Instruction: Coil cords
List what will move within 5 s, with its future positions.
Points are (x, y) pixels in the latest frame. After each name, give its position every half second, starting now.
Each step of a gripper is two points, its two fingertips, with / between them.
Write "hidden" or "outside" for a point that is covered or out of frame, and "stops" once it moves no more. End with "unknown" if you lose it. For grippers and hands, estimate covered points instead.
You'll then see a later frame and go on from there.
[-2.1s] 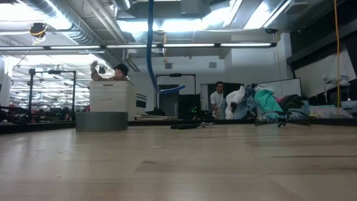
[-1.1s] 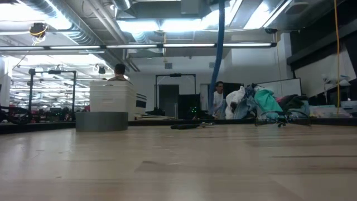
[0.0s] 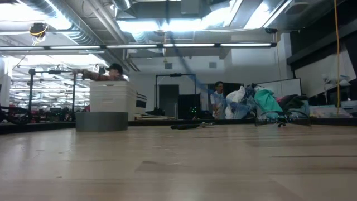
blue cable: (190, 70) (187, 68) (193, 80) (202, 85) (205, 88) (202, 88) (227, 94) (257, 101) (267, 102) (231, 110) (165, 98)
robot's left gripper: outside outside outside (194, 9)/outside (192, 16)/(184, 7) (185, 22)/(185, 22) (192, 9)/(191, 9) (221, 18)/(221, 17) (215, 10)/(214, 10) (195, 20)/(194, 20) (160, 41)/(160, 40)

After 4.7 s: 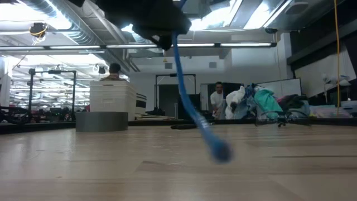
blue cable: (192, 112) (147, 89) (142, 59) (177, 31) (184, 38) (128, 30) (83, 22) (109, 19) (164, 24) (183, 27) (182, 32)
robot's left gripper: (181, 31)/(180, 30) (153, 35)/(152, 34) (143, 9)/(143, 9) outside outside outside outside outside outside (218, 12)/(217, 13) (213, 28)/(212, 29)

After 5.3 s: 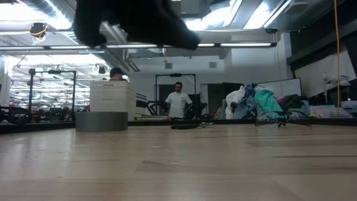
blue cable: hidden hidden hidden (246, 25) (220, 26) (225, 24) (230, 22) (228, 24) (221, 22) (236, 26) (228, 34)
robot's left gripper: (195, 45)/(193, 47) (128, 10)/(125, 9) outside outside outside outside outside outside outside (201, 4)/outside (203, 1)/outside

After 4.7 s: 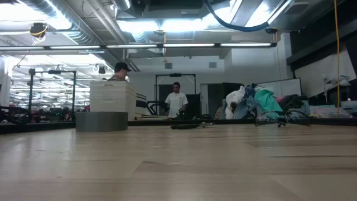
blue cable: (233, 26) (224, 40) (234, 42) (208, 70) (196, 42) (142, 47) hidden (155, 23) hidden (204, 25) (204, 23)
robot's left gripper: (201, 3)/outside (205, 1)/(205, 1) (212, 3)/(212, 2) (192, 17)/(192, 17) outside outside outside outside outside outside outside

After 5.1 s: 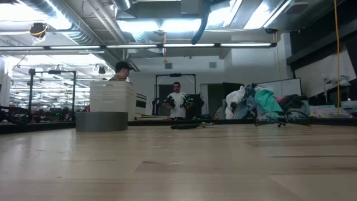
blue cable: (204, 22) (206, 36) (202, 34) (189, 9) (148, 5) (131, 12) (135, 26) (122, 30) (109, 35) (156, 2) (74, 34)
robot's left gripper: outside outside outside outside outside outside outside outside (156, 14)/(146, 10) (140, 31)/(132, 25) (130, 27)/(123, 18)

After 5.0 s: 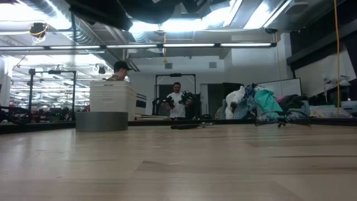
blue cable: (74, 34) (16, 17) (21, 15) (45, 17) (54, 18) (60, 17) (72, 22) (89, 22) (77, 19) (65, 16) (58, 14)
robot's left gripper: (130, 27)/(123, 18) (124, 3)/outside outside outside outside outside (142, 5)/(142, 5) (160, 3)/(160, 3) (163, 1)/(163, 1) outside outside

